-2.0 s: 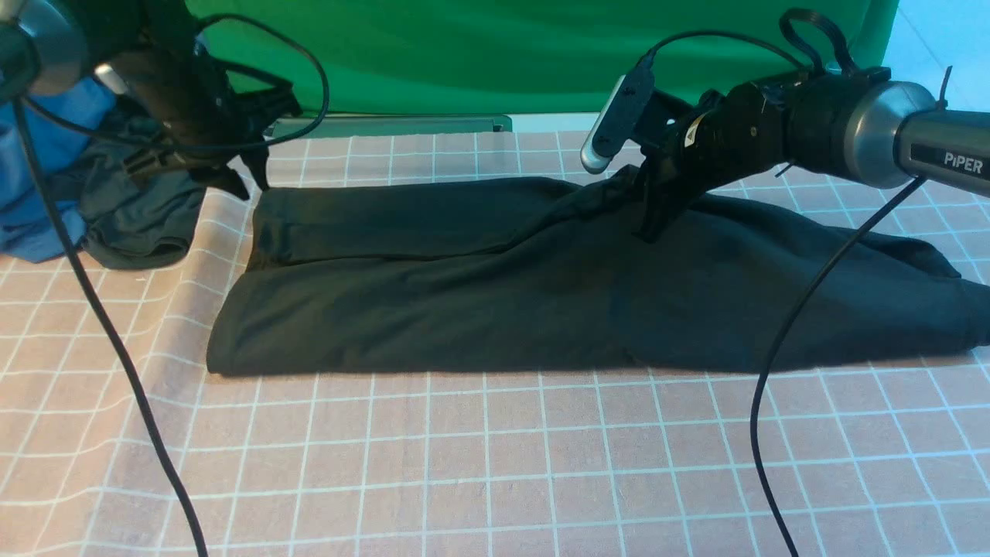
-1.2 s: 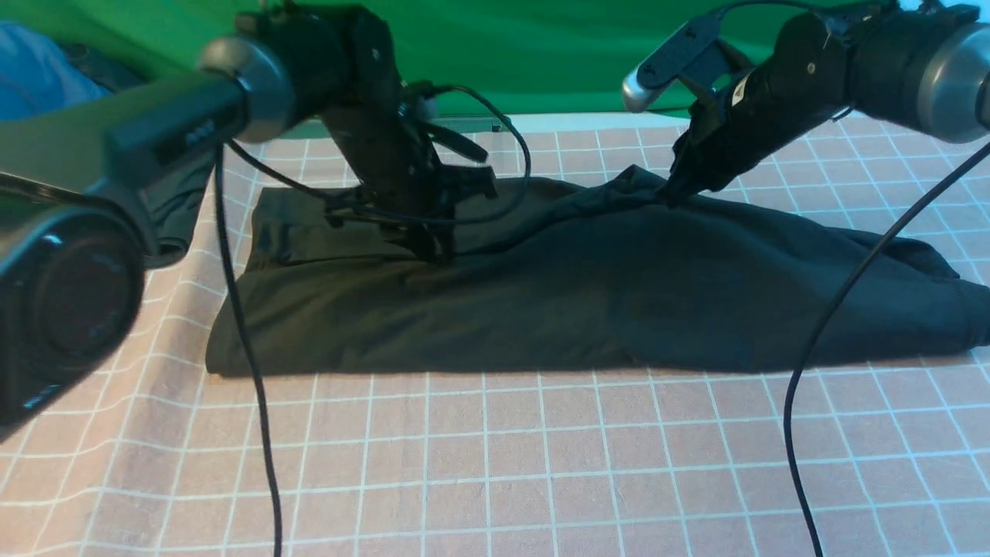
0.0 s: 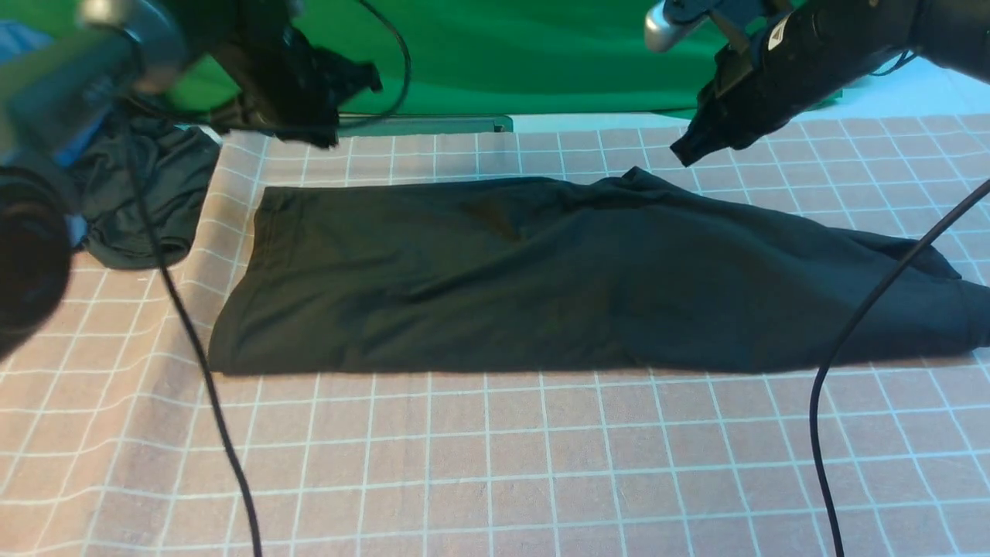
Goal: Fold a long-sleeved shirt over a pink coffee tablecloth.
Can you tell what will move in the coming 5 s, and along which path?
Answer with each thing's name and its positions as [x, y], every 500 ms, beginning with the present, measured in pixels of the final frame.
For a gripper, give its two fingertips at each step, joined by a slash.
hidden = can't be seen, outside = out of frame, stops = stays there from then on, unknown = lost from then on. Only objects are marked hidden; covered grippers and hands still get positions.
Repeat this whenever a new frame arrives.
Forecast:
robot's left gripper: [333, 136]/[334, 136] [389, 221]/[391, 221] [401, 262]/[402, 262] [401, 256]/[402, 255] [426, 232]/[428, 232] [438, 233]/[439, 233] [438, 235]/[439, 235] [436, 242]/[437, 242] [383, 218]/[384, 217] [346, 204]/[347, 204] [361, 303]/[363, 303]
robot's right gripper: [697, 131]/[701, 129] [657, 135]/[665, 130] [623, 193]/[639, 182] [663, 153]/[666, 152] [869, 171]/[874, 170] [817, 234]/[847, 225] [823, 239]/[828, 237] [838, 183]/[842, 182] [854, 193]/[886, 179] [876, 164]/[880, 163] [696, 257]/[699, 256]

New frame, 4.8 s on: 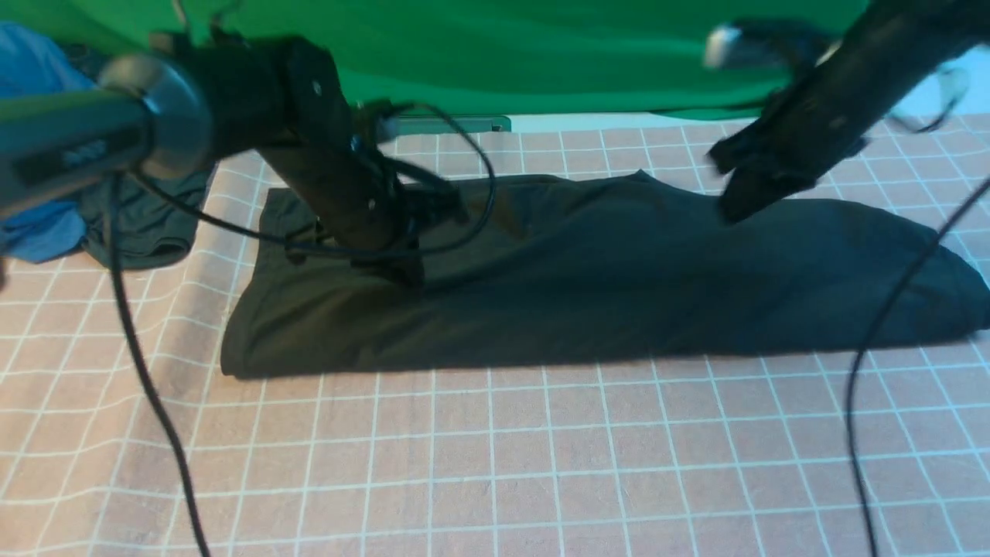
dark long-sleeved shirt: [596, 274] [578, 276] [565, 277] [565, 277] [562, 276] [553, 270] [555, 270] [560, 272] [560, 272] [581, 271] [647, 269]
robot's left gripper: [414, 271]/[416, 270] [286, 219]/[288, 218] [257, 151]/[260, 150] [245, 196]/[284, 184] [273, 196]/[275, 196] [235, 134]/[238, 134] [231, 146]/[238, 145] [327, 192]/[328, 192] [392, 286]/[393, 286] [372, 209]/[374, 209] [261, 159]/[263, 159]
robot's right gripper: [736, 204]/[739, 204] [704, 252]/[707, 251] [705, 249]/[708, 249] [704, 250]/[708, 248] [702, 246]/[708, 245] [699, 241]/[707, 239] [734, 242]/[757, 235] [892, 257]/[957, 249] [888, 293]/[965, 299] [898, 306]/[906, 306] outside

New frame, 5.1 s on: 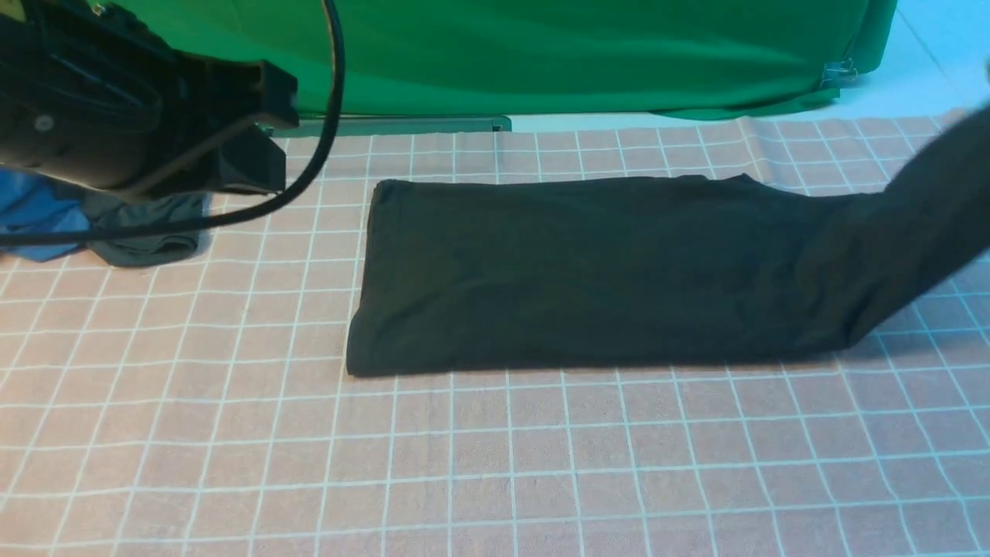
dark long-sleeved shirt: [668, 268] [594, 266] [548, 274] [525, 278] [526, 278] [532, 278] stops
robot's left gripper: [257, 164]/[260, 164] [266, 206]/[268, 206] [266, 206]/[269, 206] [267, 204]/[269, 204] [321, 187]/[322, 186] [421, 294]/[423, 294] [405, 300]/[406, 300] [367, 156]/[368, 156] [105, 48]/[107, 47] [66, 347]/[68, 346] [145, 347]/[147, 346]
robot's right gripper: outside [671, 97]/[684, 97] [426, 194]/[435, 194] [333, 242]/[375, 246] [565, 148]/[569, 147] [643, 286]/[647, 285] [700, 342]/[703, 341] [755, 166]/[759, 164] outside outside outside

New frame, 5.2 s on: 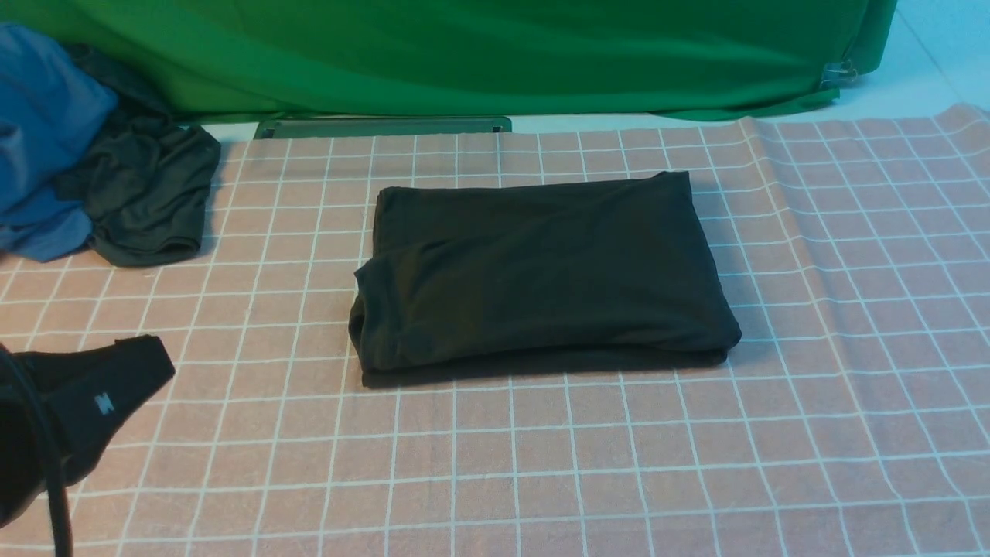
robot's left gripper: [143, 358]/[145, 357] [135, 358]/[137, 357] [61, 332]/[63, 333] [62, 475]/[64, 475] stops

